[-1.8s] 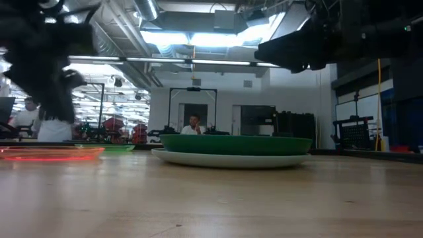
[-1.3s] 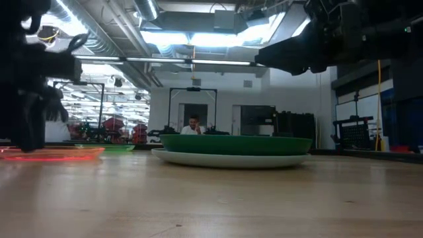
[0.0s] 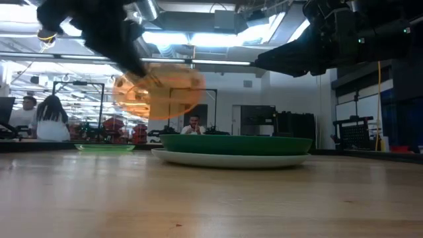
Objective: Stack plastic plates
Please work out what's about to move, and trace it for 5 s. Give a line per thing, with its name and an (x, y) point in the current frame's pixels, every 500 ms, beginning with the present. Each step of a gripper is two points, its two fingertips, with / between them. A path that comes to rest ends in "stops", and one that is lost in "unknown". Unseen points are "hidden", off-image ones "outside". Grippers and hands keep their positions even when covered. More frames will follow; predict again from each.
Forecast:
translucent orange plate: (159, 91) (189, 83) (204, 101) (218, 119) (225, 125) hidden hidden hidden hidden hidden hidden
robot's left gripper: (145, 75)/(145, 75) (170, 59)/(170, 59) (186, 57)/(186, 57) (203, 114)/(202, 114) (209, 110)/(208, 110) (202, 94)/(196, 94) (168, 89)/(165, 89) (147, 106)/(148, 108) (117, 131)/(119, 133) (118, 144)/(119, 146) (115, 147)/(117, 149)
robot's right gripper: (258, 60)/(256, 65) (259, 66)/(257, 70) (260, 68)/(257, 74) (274, 80)/(271, 84) (276, 84)/(272, 88) (276, 85)/(273, 89) (276, 84)/(273, 89) (276, 86)/(273, 90) (275, 84)/(273, 88) stops

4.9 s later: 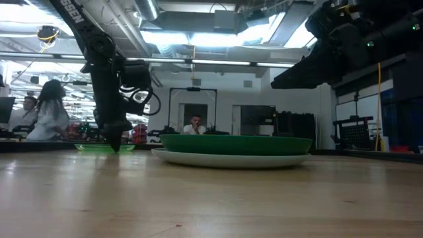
translucent green plate: (105, 147) (108, 147) (147, 132) (191, 111) (216, 108) (222, 120) hidden hidden hidden hidden hidden
robot's left gripper: (115, 147)/(117, 150) (116, 147)/(116, 147) (149, 127)/(149, 127) (187, 96)/(187, 96) (209, 69)/(209, 69) (210, 106)/(210, 106) (202, 92)/(199, 89) (183, 79)/(179, 76) (169, 63)/(165, 59) stops
robot's right gripper: (275, 82)/(272, 87) (275, 82)/(272, 87) (275, 82)/(272, 87) (275, 82)/(272, 87) (275, 82)/(272, 87) (275, 83)/(272, 87) (273, 83)/(273, 87) (266, 81)/(274, 84) (262, 101)/(272, 106) (253, 128)/(264, 132) (236, 147)/(247, 150)

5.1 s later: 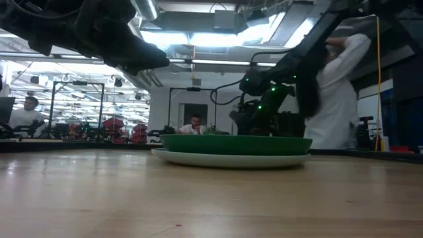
translucent green plate: hidden hidden hidden hidden (234, 136) (233, 128) (231, 117) (229, 107) (230, 124) hidden hidden
robot's right gripper: (235, 148)/(246, 151) (235, 150)/(246, 152) (243, 153)/(247, 154) (245, 154)/(245, 154) (246, 139)/(246, 139) (247, 119)/(247, 119) (243, 104)/(243, 104) (236, 100)/(236, 100) (238, 115)/(238, 115) (233, 122)/(233, 122) (230, 119)/(232, 122)

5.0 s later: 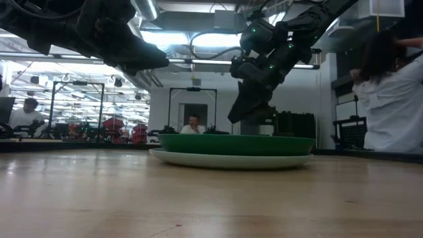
robot's left gripper: (169, 63)/(167, 58) (168, 60)/(165, 56) (148, 51)/(145, 46) (124, 76)/(119, 70) (116, 72)/(116, 71) (111, 57)/(111, 57) (105, 52)/(105, 52) (105, 56)/(105, 56) stops
robot's right gripper: (230, 119)/(232, 122) (231, 94)/(233, 99) (249, 81)/(248, 85) (269, 84)/(269, 86) (298, 85)/(298, 86) (316, 73)/(316, 73) (328, 61)/(328, 61) (328, 67)/(328, 67) (324, 76)/(324, 76) stops

